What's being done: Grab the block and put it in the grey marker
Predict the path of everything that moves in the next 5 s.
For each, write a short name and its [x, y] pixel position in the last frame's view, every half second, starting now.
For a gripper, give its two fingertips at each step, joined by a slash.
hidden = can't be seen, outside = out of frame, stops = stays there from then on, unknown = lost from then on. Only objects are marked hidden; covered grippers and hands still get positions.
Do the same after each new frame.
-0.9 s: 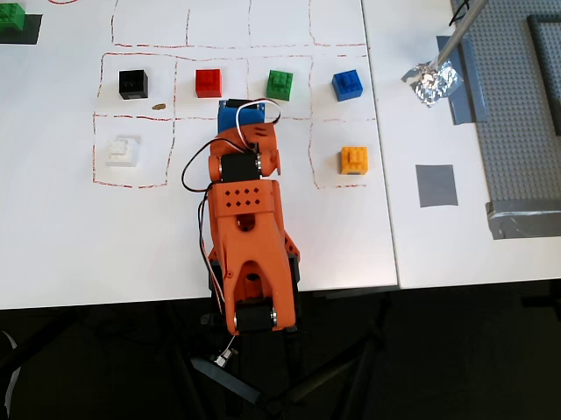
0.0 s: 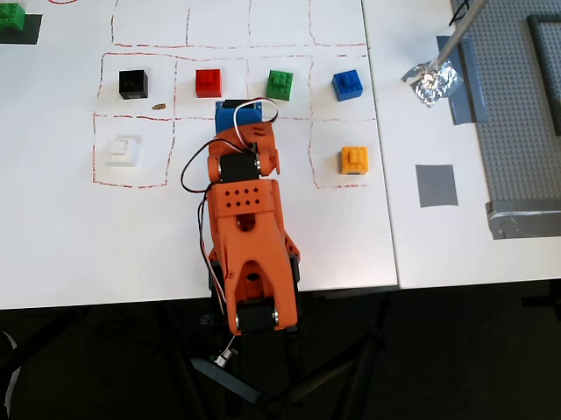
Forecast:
gripper: [235, 108]/[235, 108] [235, 114]/[235, 114] [238, 131]/[238, 131] [264, 114]/[270, 113] [265, 111]/[301, 112] [266, 98]/[310, 100] [267, 103]/[311, 106] [267, 105]/[304, 107] [264, 105]/[287, 106] [254, 88]/[279, 84] [285, 103]/[310, 94]

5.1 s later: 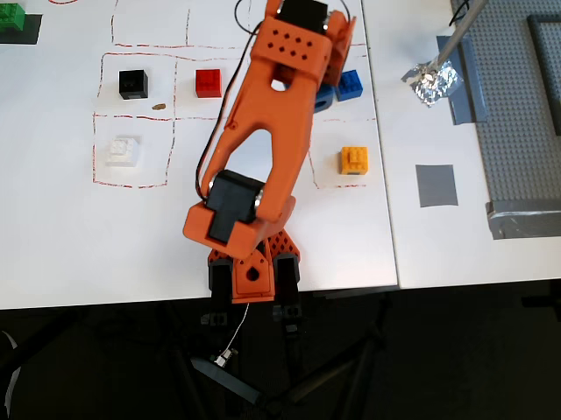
green toy block: hidden hidden [433, 162] [444, 179] hidden hidden [437, 182] stops
gripper: [301, 108]/[326, 100] [376, 140]/[401, 137] [436, 177]/[461, 174] [431, 194]/[455, 192] [426, 197]/[452, 196] [411, 200]/[455, 195] [389, 174]/[418, 167] [282, 125]/[282, 125] [240, 85]/[240, 85] [237, 110]/[237, 110] [238, 113]/[238, 113]

